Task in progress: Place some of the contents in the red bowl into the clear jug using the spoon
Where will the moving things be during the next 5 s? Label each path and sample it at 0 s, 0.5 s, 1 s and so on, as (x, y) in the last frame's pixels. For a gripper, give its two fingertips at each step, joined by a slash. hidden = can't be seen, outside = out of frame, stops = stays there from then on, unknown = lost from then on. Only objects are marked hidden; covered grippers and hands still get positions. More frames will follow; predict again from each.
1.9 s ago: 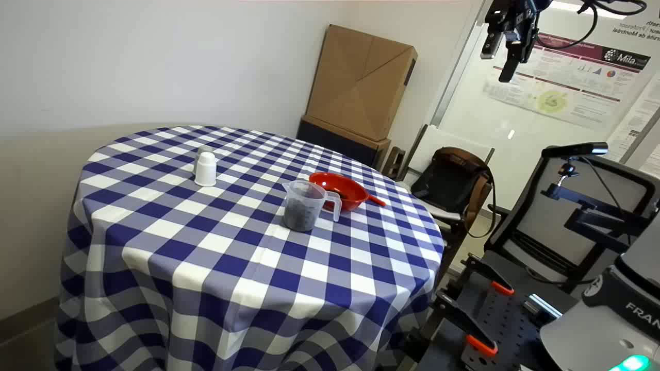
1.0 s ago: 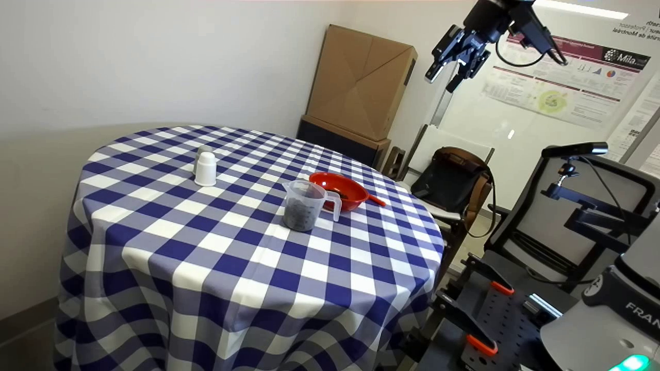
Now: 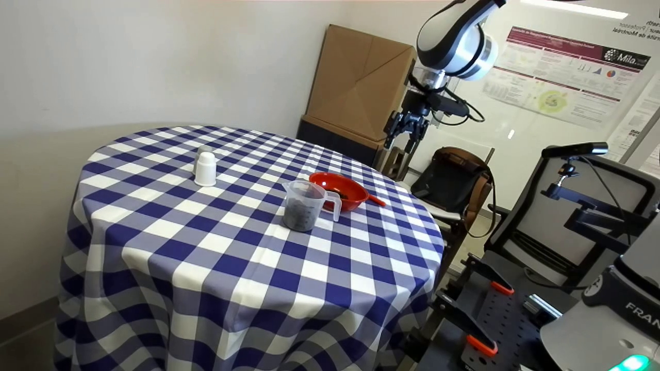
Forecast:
red-handled metal spoon: (363, 195) (363, 195) (363, 195) (363, 195) (363, 194) (363, 187) (358, 171) (353, 154) (355, 141) (357, 150) (360, 168)
gripper: (406, 152)/(387, 150) (391, 173)/(371, 174) (387, 187)/(368, 191) (387, 196)/(369, 200) (382, 201)/(375, 203) (380, 200)/(376, 201) (372, 194)/(368, 195) (367, 167)/(363, 167) (374, 151)/(370, 151) (383, 154)/(379, 155) (383, 170)/(379, 172)

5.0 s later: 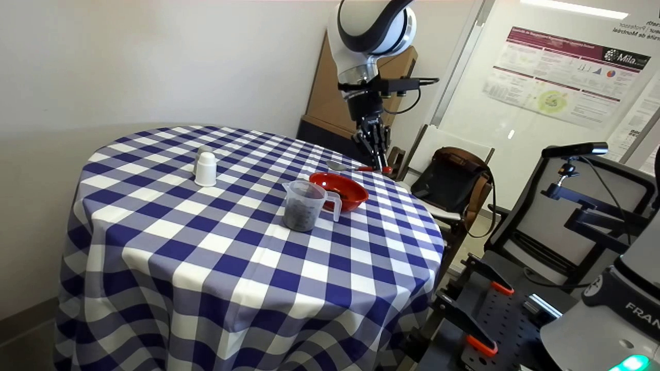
red-handled metal spoon: (360, 168) (359, 185) (362, 189) (363, 192) (363, 194) (361, 195) (357, 197) (355, 198) (350, 198) (345, 197) (344, 193)
spoonful of dark beans: (335, 195) (335, 195) (335, 195) (335, 196) (335, 197) (335, 197) (334, 197) (331, 196) (328, 195) (323, 193) (323, 190)
gripper: (383, 170)/(379, 172) (383, 184)/(379, 187) (387, 185)/(383, 188) (390, 189)/(386, 193) (389, 190)/(386, 194) (387, 191)/(384, 195) (382, 193)/(379, 197) (380, 197)/(376, 200) (379, 198)/(374, 200) (372, 199)/(367, 200) (368, 196)/(363, 196)

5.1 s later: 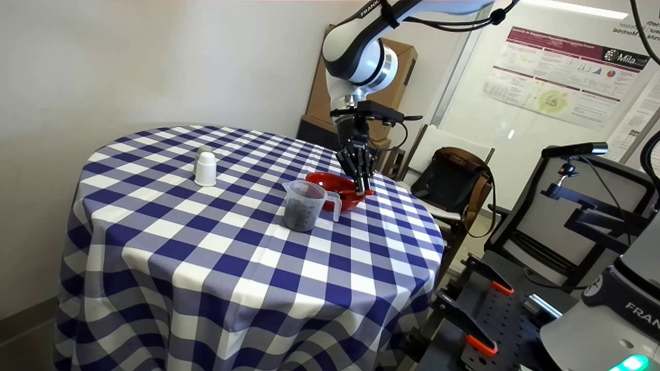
red-handled metal spoon: (343, 193) (345, 188) (350, 189) (353, 187) (353, 180) (344, 176) (337, 175) (335, 179) (335, 184) stops
spoonful of dark beans: (323, 190) (325, 185) (329, 186) (330, 184) (328, 175) (317, 171) (308, 170) (305, 174) (305, 179) (304, 183) (306, 184)
gripper: (367, 195)/(363, 195) (370, 190)/(365, 190) (377, 193)/(372, 193) (383, 193)/(378, 193) (381, 184)/(377, 184) (373, 181)/(369, 181) (369, 180)/(365, 180) (370, 184)/(367, 185) (370, 190)/(367, 192) stops

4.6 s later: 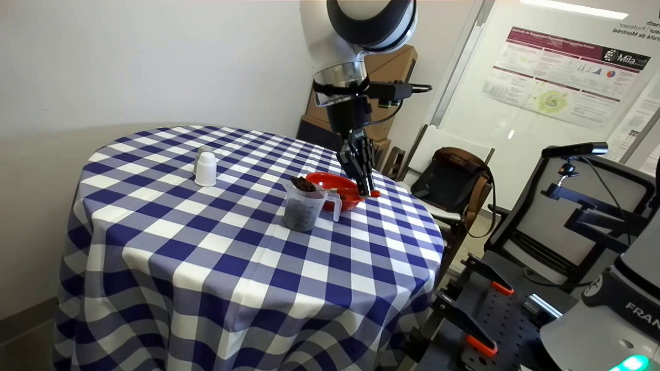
red-handled metal spoon: (334, 191) (336, 189) (338, 186) (339, 184) (338, 181) (337, 174) (340, 168) (343, 177) (347, 186) (350, 193) (349, 195)
spoonful of dark beans: (304, 184) (306, 184) (308, 184) (310, 185) (305, 195) (300, 209) stops
gripper: (368, 193)/(365, 196) (370, 192)/(368, 196) (372, 188)/(370, 193) (374, 186)/(372, 192) (371, 183)/(368, 190) (369, 177)/(366, 184) (370, 170)/(367, 176) (384, 162)/(380, 165) (379, 189)/(374, 192) (372, 200)/(368, 202) (373, 197)/(362, 202)

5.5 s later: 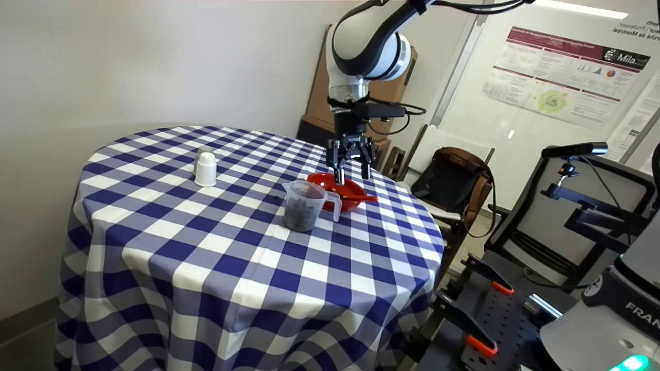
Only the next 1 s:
gripper: (366, 180)/(343, 186) (363, 149)/(339, 149) (389, 132)/(367, 127)

